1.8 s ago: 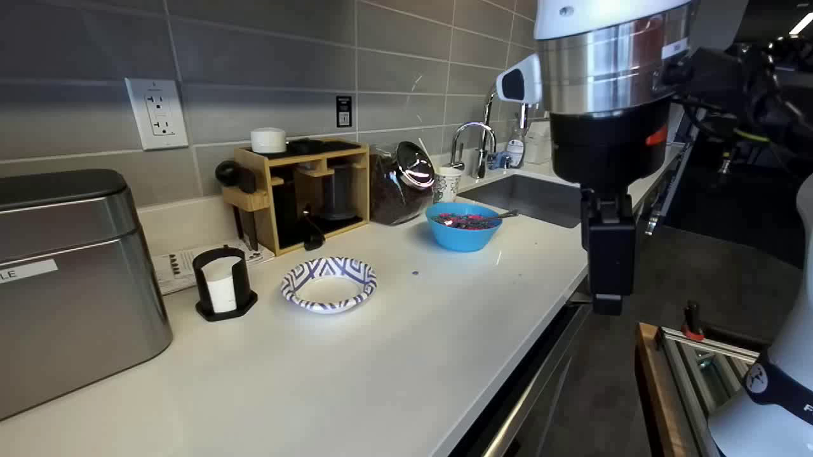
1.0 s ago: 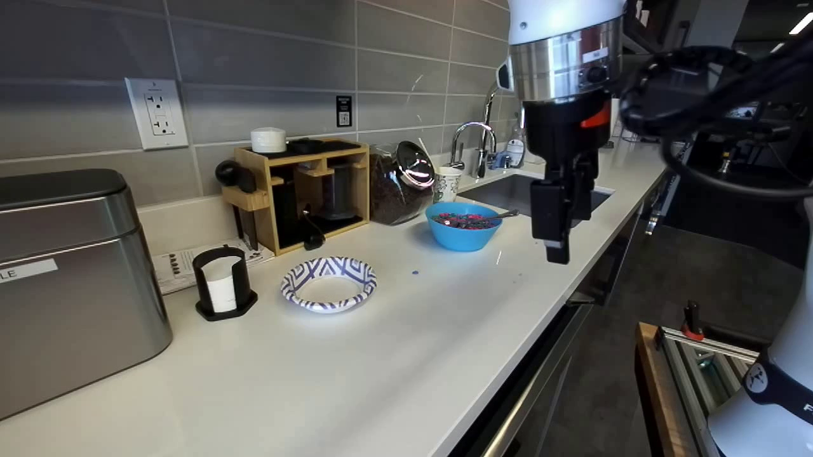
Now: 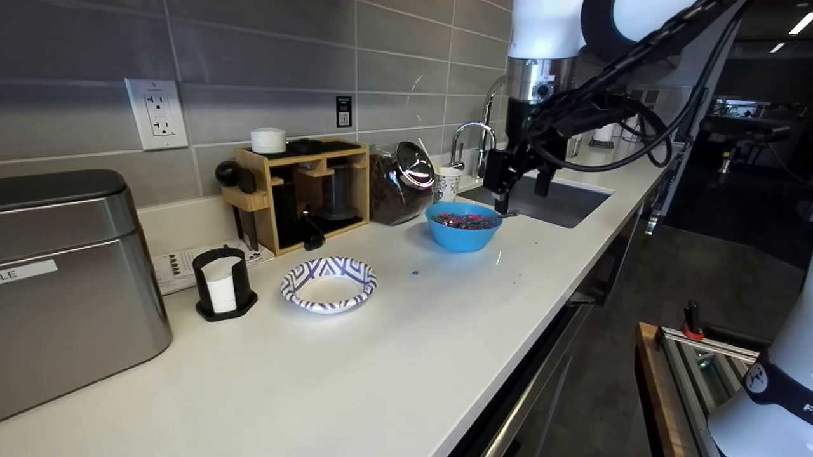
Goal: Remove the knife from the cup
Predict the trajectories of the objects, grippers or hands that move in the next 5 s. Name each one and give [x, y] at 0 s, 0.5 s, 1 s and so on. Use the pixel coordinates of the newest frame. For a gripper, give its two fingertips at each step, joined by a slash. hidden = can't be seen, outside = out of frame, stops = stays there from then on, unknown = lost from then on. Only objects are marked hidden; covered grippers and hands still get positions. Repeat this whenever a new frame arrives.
gripper: [538, 195]/[502, 211] [533, 173]/[495, 179] [507, 161]/[472, 161] [490, 155]/[456, 151] [483, 155]/[450, 150] [481, 150]/[449, 146] [465, 153]/[440, 149] [451, 159]/[431, 155] stops

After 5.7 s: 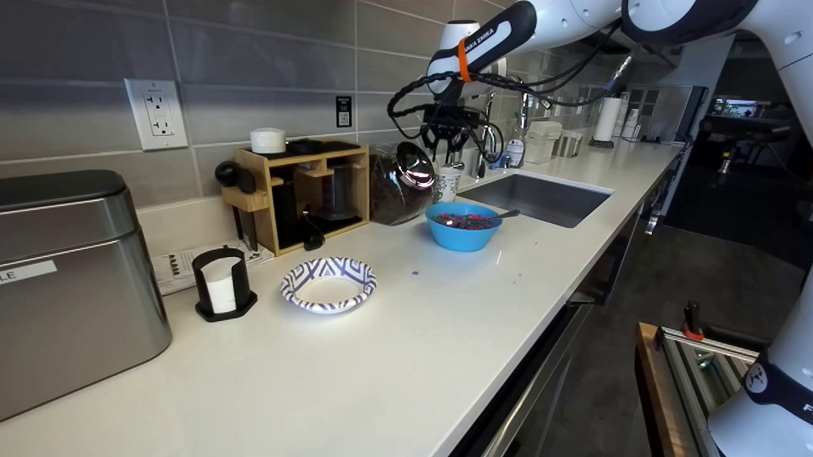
white plastic knife: [445, 179] [445, 179] [445, 179] [445, 179] [445, 179] [445, 179] [447, 172] [454, 160] [464, 145] [479, 135] [506, 158]
gripper: [447, 161]/[436, 160] [446, 162]/[440, 161] [445, 161]/[441, 161] [445, 162]/[442, 162] [443, 162]/[443, 162] [443, 162]/[443, 162] [445, 155]/[445, 155] [455, 139]/[455, 139] [463, 123]/[463, 123] [478, 110]/[478, 110] [507, 129]/[507, 129]

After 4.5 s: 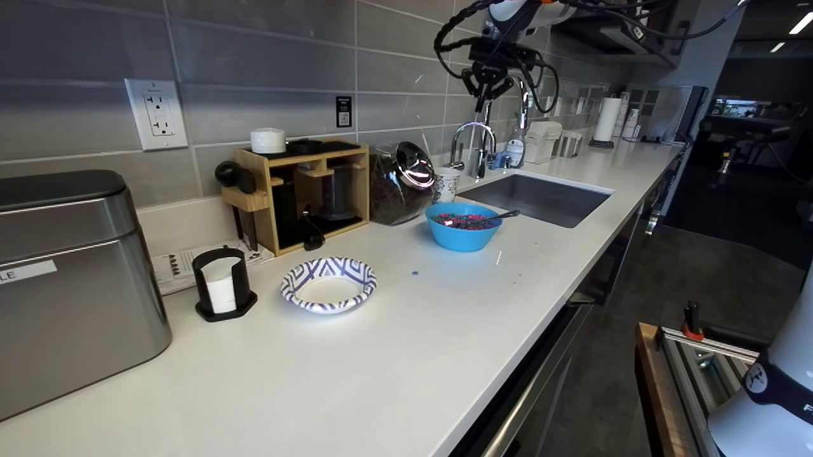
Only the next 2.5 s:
white plastic knife: [480, 135] [508, 159] [520, 183] [525, 206] [529, 229] [530, 232]
gripper: [480, 110]/[480, 110] [509, 131]/[509, 131] [521, 168]/[521, 168] [523, 192]/[523, 192] [521, 190]/[510, 195] [493, 175]/[489, 176]

